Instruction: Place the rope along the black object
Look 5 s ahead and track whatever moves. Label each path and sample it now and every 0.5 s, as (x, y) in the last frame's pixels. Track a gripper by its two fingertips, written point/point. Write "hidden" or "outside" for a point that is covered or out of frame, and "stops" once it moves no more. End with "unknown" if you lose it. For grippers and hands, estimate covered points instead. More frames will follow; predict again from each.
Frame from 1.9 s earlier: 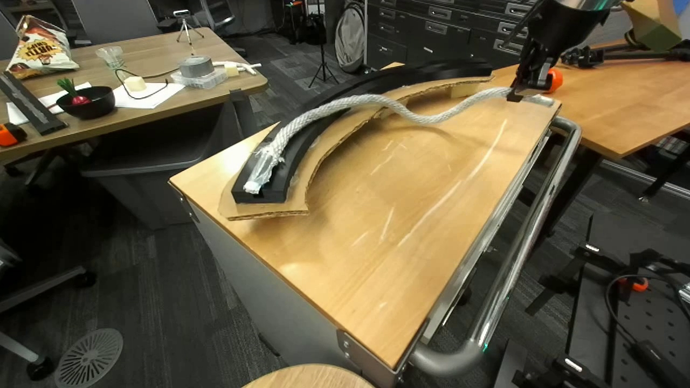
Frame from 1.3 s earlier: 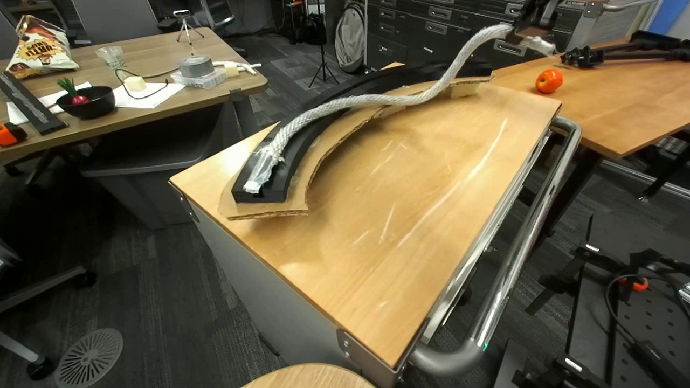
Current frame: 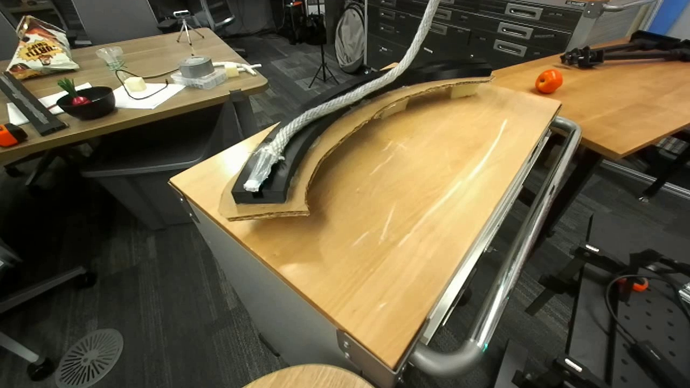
white braided rope: (359, 94) (361, 92) (360, 92) (337, 82) (343, 81) (361, 76) (364, 79) (363, 79) (360, 80) (358, 82) (355, 83)
gripper: outside outside outside outside outside outside outside outside (465, 21)/(466, 25) (468, 31)/(469, 34) (473, 37)/(474, 39)

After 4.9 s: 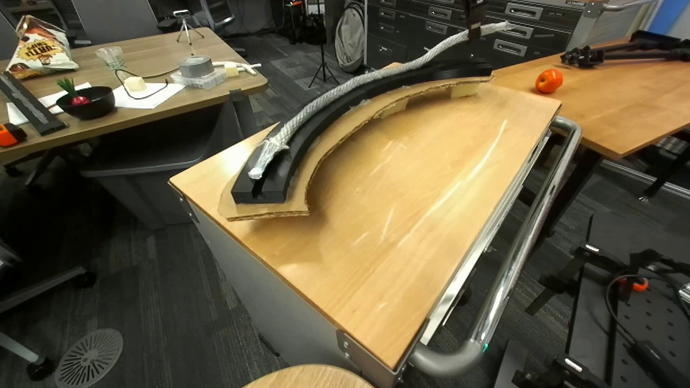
gripper: (473, 36)/(474, 38) (472, 45)/(473, 47) (466, 54)/(468, 56) (465, 64)/(466, 67) (465, 57)/(466, 59) (468, 52)/(471, 61) (471, 41)/(475, 61) (468, 39)/(475, 60) (436, 37)/(444, 60) stops

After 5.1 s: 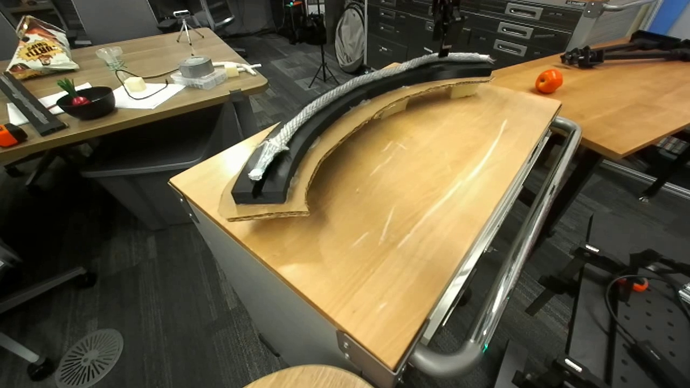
gripper: (436, 41)/(442, 57) (436, 45)/(437, 47) (437, 44)/(442, 50) (442, 20)/(459, 37) (430, 28)/(451, 46) (432, 32)/(452, 49) (427, 40)/(449, 55) (424, 56)/(441, 66) (432, 62)/(435, 63) stops

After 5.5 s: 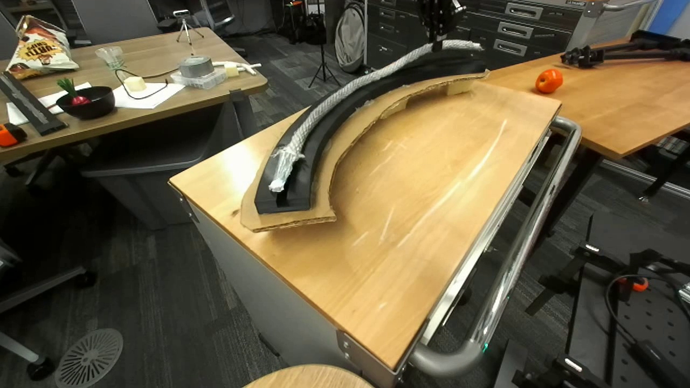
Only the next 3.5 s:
gripper: (434, 50)/(437, 52) (433, 65)/(436, 66) (431, 64)/(434, 65) (431, 66)/(434, 67) (438, 70)/(441, 71) (438, 68)/(440, 70) (432, 62)/(434, 63) (428, 60)/(430, 62)

